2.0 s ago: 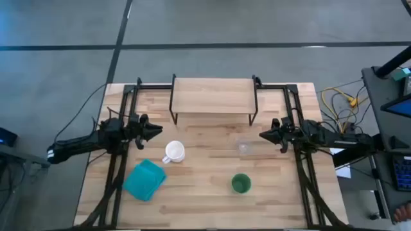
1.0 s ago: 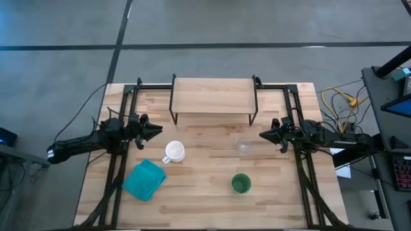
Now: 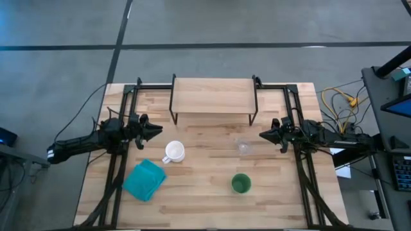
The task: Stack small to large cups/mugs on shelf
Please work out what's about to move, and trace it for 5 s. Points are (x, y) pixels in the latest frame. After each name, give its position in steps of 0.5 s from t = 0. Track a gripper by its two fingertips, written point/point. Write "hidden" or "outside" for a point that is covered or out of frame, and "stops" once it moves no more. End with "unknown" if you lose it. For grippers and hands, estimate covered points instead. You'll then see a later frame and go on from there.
robot's left gripper: (163, 129)/(163, 132) (163, 129)/(163, 132) (163, 129)/(163, 131) (162, 126)/(162, 128) (164, 110)/(164, 113) (189, 109)/(189, 112) (217, 132)/(216, 136) (232, 150)/(233, 154) (238, 162)/(240, 164) (236, 175)/(238, 177) (234, 182)/(236, 184)
robot's right gripper: (259, 135)/(259, 135) (259, 135)/(259, 135) (259, 135)/(259, 135) (260, 130)/(260, 130) (270, 125)/(270, 125) (285, 111)/(285, 111) (264, 111)/(264, 111) (260, 115)/(260, 115) (263, 117)/(263, 117) (261, 117)/(261, 117) (258, 118)/(258, 118)

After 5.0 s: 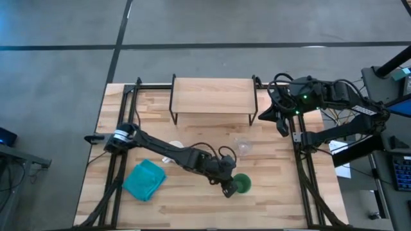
green plastic cup: (241, 184) (241, 184) (241, 184) (241, 184) (241, 184) (241, 184) (238, 189) (226, 162) (205, 111) (192, 99) (184, 92)
robot's left gripper: (234, 182)/(236, 184) (235, 178)/(237, 181) (232, 176)/(234, 179) (232, 176)/(234, 178) (234, 176)/(236, 178) (234, 177)/(236, 179) (235, 179)/(236, 179) (222, 152)/(222, 152) (198, 95)/(198, 95) (184, 81)/(184, 81) (179, 82)/(179, 82)
robot's right gripper: (258, 118)/(258, 118) (258, 118)/(258, 118) (258, 118)/(258, 118) (258, 118)/(258, 118) (258, 118)/(258, 118) (258, 118)/(258, 118) (258, 118)/(258, 118) (258, 118)/(258, 118) (258, 119)/(258, 119) (249, 116)/(249, 116) (241, 117)/(241, 117)

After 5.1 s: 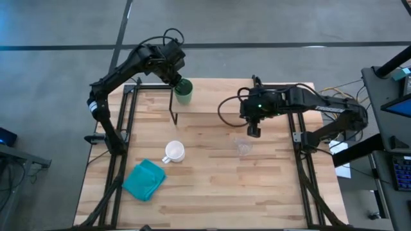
robot's left gripper: (179, 82)/(179, 82) (179, 80)/(179, 80) (179, 81)/(179, 81) (179, 79)/(181, 80) (180, 75)/(183, 77) (171, 68)/(174, 70) (164, 82)/(167, 84) (168, 83)/(170, 85) (163, 82)/(165, 85) (160, 88)/(162, 91) (159, 88)/(162, 91)
robot's right gripper: (240, 117)/(240, 117) (240, 117)/(240, 117) (243, 115)/(243, 115) (243, 115)/(243, 115) (243, 115)/(243, 115) (243, 116)/(243, 116) (241, 120)/(241, 118) (219, 135)/(218, 130) (203, 150)/(202, 144) (197, 154)/(194, 149) (191, 157)/(189, 153)

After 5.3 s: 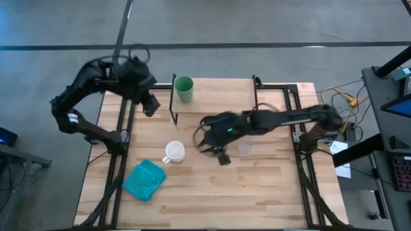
white mug: (175, 151) (175, 151) (175, 151) (175, 151) (175, 151) (176, 153) (188, 130) (200, 108) (208, 96) (212, 97) (213, 96)
robot's left gripper: (159, 102)/(161, 105) (166, 139)/(168, 142) (169, 146)/(171, 149) (170, 144)/(172, 146) (170, 143)/(172, 146) (173, 146)/(173, 146) (194, 128)/(194, 128) (197, 95)/(197, 95) (199, 87)/(199, 87) (205, 90)/(205, 90) (207, 88)/(207, 88)
robot's right gripper: (201, 151)/(199, 147) (241, 129)/(239, 124) (258, 123)/(256, 118) (244, 131)/(242, 126) stops

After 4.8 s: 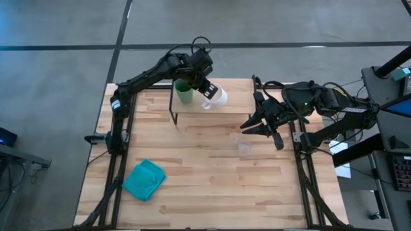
robot's left gripper: (208, 88)/(208, 88) (204, 90)/(204, 90) (204, 90)/(204, 90) (204, 90)/(204, 90) (204, 89)/(204, 89) (203, 87)/(203, 87) (205, 88)/(205, 88) (206, 88)/(207, 88) (211, 82)/(212, 82) (213, 79)/(214, 79) (214, 80)/(215, 81)
robot's right gripper: (243, 132)/(241, 128) (243, 133)/(242, 129) (240, 113)/(241, 110) (222, 109)/(223, 106) (221, 103)/(221, 103) (220, 102)/(220, 102) (220, 102)/(220, 102) (220, 102)/(220, 102) (222, 102)/(222, 102) (221, 95)/(221, 95) (230, 102)/(230, 102)

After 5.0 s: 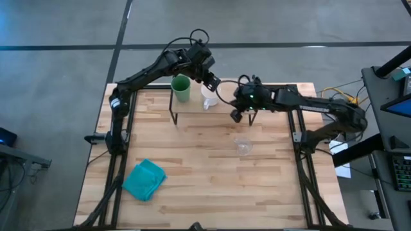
robot's left gripper: (214, 80)/(215, 81) (223, 96)/(224, 97) (224, 99)/(224, 100) stops
robot's right gripper: (230, 102)/(230, 102) (253, 125)/(253, 124) (249, 134)/(250, 131) (244, 136)/(245, 132) (246, 143)/(246, 140) (248, 154)/(248, 150) (248, 153)/(247, 150) (251, 152)/(249, 149) (250, 150)/(250, 150) (228, 140)/(228, 140) (234, 114)/(234, 114)

